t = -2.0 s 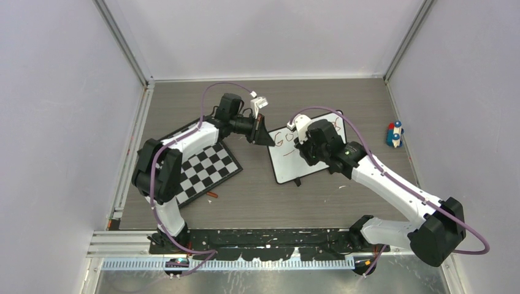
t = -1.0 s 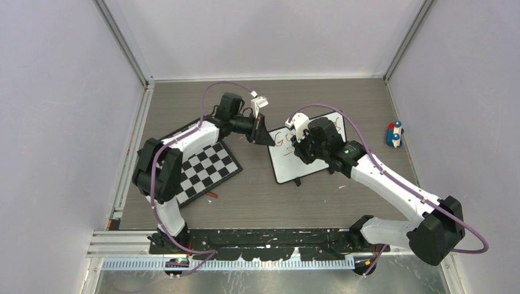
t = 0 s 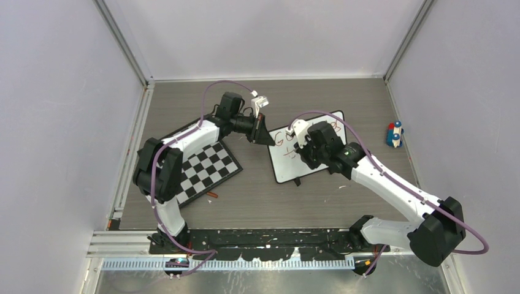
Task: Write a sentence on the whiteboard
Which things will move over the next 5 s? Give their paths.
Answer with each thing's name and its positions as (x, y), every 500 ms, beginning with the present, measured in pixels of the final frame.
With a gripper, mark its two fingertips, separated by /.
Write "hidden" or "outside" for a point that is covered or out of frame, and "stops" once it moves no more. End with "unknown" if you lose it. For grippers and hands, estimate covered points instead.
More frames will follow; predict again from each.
white marker pen: (301, 150) (305, 149) (305, 147) (303, 149) (304, 148) (304, 147) (304, 146) (305, 145) (312, 143) stops
robot's right gripper: (304, 158)/(306, 156) (307, 155)/(309, 153) (305, 154)/(307, 152) (306, 157)/(308, 155) (310, 155)/(312, 154) (308, 154)/(310, 152) (306, 153)/(308, 151) (305, 152)/(307, 150) (313, 151)/(316, 150) (313, 149)/(315, 147) (316, 154)/(318, 152)

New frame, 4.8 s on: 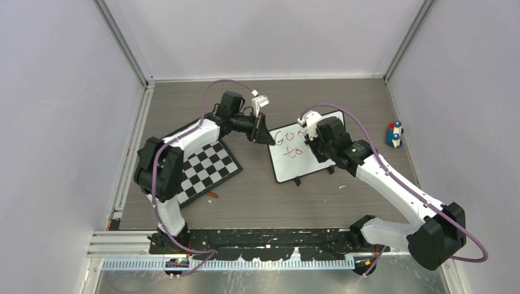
white marker pen: (312, 143) (316, 139) (318, 139) (316, 145) (313, 147) (325, 140) (327, 137) (326, 139) (327, 140) (326, 137) (327, 135)
robot's right gripper: (315, 151)/(317, 149) (320, 152)/(322, 150) (321, 146)/(323, 144) (320, 156)/(322, 155) (312, 158)/(314, 157) (326, 151)/(328, 150) (326, 147)/(328, 146) (325, 151)/(328, 150) (330, 151)/(332, 150) (329, 147)/(331, 145) (324, 146)/(326, 144)

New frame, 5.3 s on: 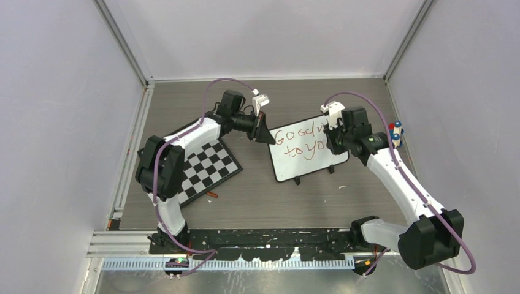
robot's left gripper: (275, 142)/(275, 142) (275, 142)/(275, 142) (275, 142)/(275, 142) (275, 142)/(275, 142) (275, 142)/(275, 142) (275, 142)/(275, 142) (275, 142)/(275, 142) (275, 141)/(275, 142) (275, 142)/(275, 142) (269, 138)/(276, 143) (215, 143)/(223, 154)
robot's right gripper: (329, 146)/(331, 144) (330, 145)/(332, 144) (332, 145)/(335, 144) (333, 148)/(336, 147) (336, 141)/(339, 140) (335, 142)/(338, 141) (336, 148)/(339, 147) (339, 148)/(342, 147) (339, 145)/(342, 143) (332, 141)/(334, 140) (317, 151)/(319, 150)

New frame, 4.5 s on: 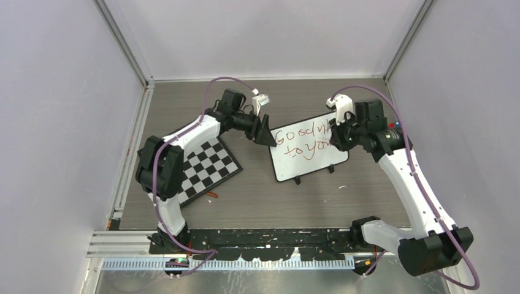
white marker pen: (335, 132) (328, 138) (322, 145) (315, 152) (315, 152) (306, 146) (292, 152) (286, 162) (285, 166) stops
red marker cap: (212, 194) hidden hidden hidden hidden (240, 174) (257, 166) (261, 168) stops
robot's left gripper: (269, 139)/(276, 144) (216, 139)/(224, 149) (210, 195)/(209, 208) (216, 190)/(213, 200) (211, 194)/(210, 198) (241, 169)/(241, 170) (255, 163)/(255, 164) (259, 170)/(259, 171) stops
robot's right gripper: (332, 141)/(334, 140) (317, 151)/(319, 149) (312, 154)/(314, 153) (312, 154)/(314, 153) (312, 155)/(314, 154) (303, 145)/(304, 145) (290, 154)/(290, 154) (286, 163)/(286, 163) (285, 167)/(286, 167) stops

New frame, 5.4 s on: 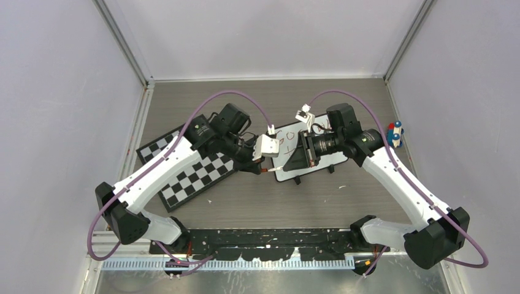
white marker pen: (284, 167) (284, 167) (286, 165) (288, 166) hidden (289, 153) (286, 157) (289, 163) (280, 153) (255, 181) (246, 187)
red marker cap: (263, 171) (265, 171) (268, 169) (270, 170) (271, 167) (272, 156) (269, 160) (272, 166) (261, 158) (236, 181) (229, 189)
robot's left gripper: (261, 171)/(261, 172) (263, 171)/(263, 172) (269, 169)/(269, 170) (271, 173)/(272, 174) (277, 165)/(278, 172) (257, 155)/(260, 170) (270, 167)/(270, 169) (275, 176)/(276, 178) (263, 165)/(263, 167) (234, 186)/(235, 188) (225, 192)/(226, 195)
robot's right gripper: (284, 169)/(285, 168) (283, 168)/(284, 167) (282, 166)/(283, 166) (281, 170)/(282, 170) (283, 167)/(284, 167) (285, 155)/(286, 154) (281, 159)/(282, 159) (285, 166)/(286, 165) (296, 145)/(304, 142) (319, 134)/(328, 134) (320, 149)/(329, 149)

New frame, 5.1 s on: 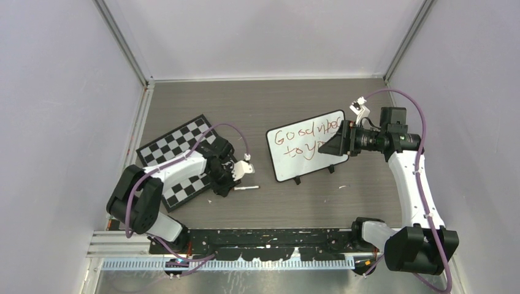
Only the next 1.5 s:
robot's left gripper: (225, 192)/(226, 195) (227, 190)/(228, 198) (229, 166)/(237, 186) (181, 129)/(200, 133)
robot's right gripper: (320, 149)/(329, 149) (321, 152)/(331, 152) (336, 145)/(349, 144) (361, 141)/(375, 143)

